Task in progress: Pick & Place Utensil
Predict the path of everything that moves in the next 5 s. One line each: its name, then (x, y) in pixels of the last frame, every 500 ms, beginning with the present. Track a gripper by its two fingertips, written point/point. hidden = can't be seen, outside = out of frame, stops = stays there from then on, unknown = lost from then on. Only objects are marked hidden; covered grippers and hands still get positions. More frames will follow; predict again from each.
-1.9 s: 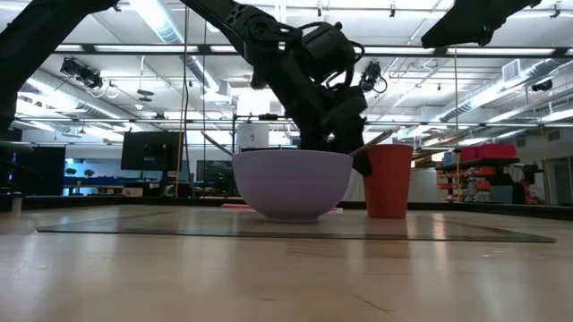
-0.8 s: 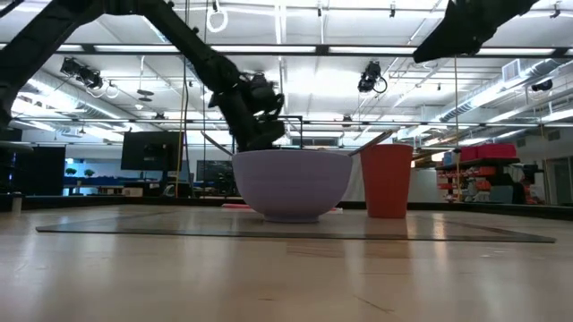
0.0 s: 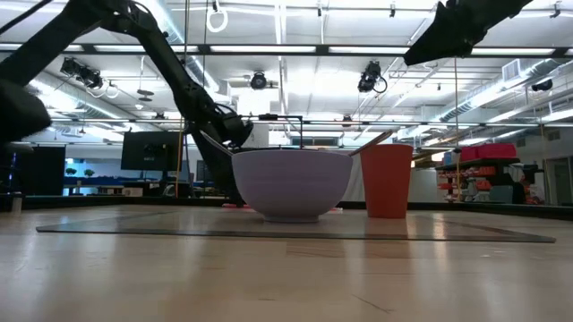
pink straw: (282, 207) (279, 207) (275, 207) (272, 207) (296, 166) (320, 125) (342, 97) (361, 88) (377, 81) (378, 84) (371, 90)
robot's left gripper: (241, 204)/(242, 205) (238, 209)/(238, 210) (236, 208)/(236, 208) (233, 207)/(233, 207) (250, 155)/(250, 155) (277, 93)/(277, 93) (295, 66)/(295, 66) (310, 46)/(310, 46) (314, 46)/(314, 46) (316, 46)/(316, 46) (315, 44)/(312, 49)
robot's right gripper: (404, 59)/(406, 63) (403, 58)/(405, 62) (401, 54)/(402, 58) (402, 51)/(404, 55) (405, 41)/(406, 42) (375, 41)/(379, 37) (338, 30)/(340, 40) (317, 48)/(316, 66) (313, 50)/(313, 64) (315, 52)/(314, 57) (313, 55)/(313, 57)

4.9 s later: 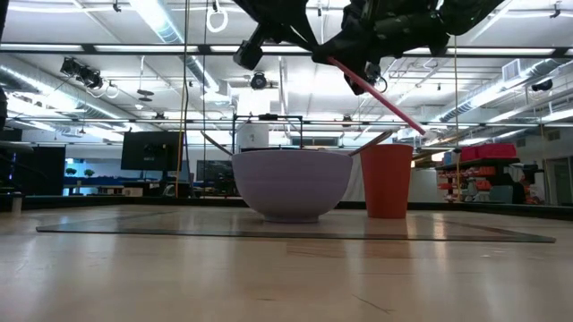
pink straw: (372, 93) (363, 77) (355, 61) (357, 82) (357, 118) (357, 140) stops
robot's left gripper: (316, 45)/(314, 48) (298, 40)/(289, 58) (237, 19)/(236, 20) (224, 59)/(226, 57) (223, 54)/(224, 50) (191, 50)/(192, 45) (188, 42)/(186, 37) (174, 59)/(173, 56) (161, 56)/(160, 55) (162, 70)/(162, 70) (163, 84)/(163, 84)
robot's right gripper: (314, 55)/(313, 57) (313, 45)/(313, 47) (328, 21)/(328, 23) (342, 39)/(342, 41) (349, 73)/(351, 78) (375, 45)/(376, 54) (417, 1)/(410, 12) (448, 22)/(444, 26) (468, 25)/(468, 26) (468, 56)/(465, 58) (468, 60)/(465, 62)

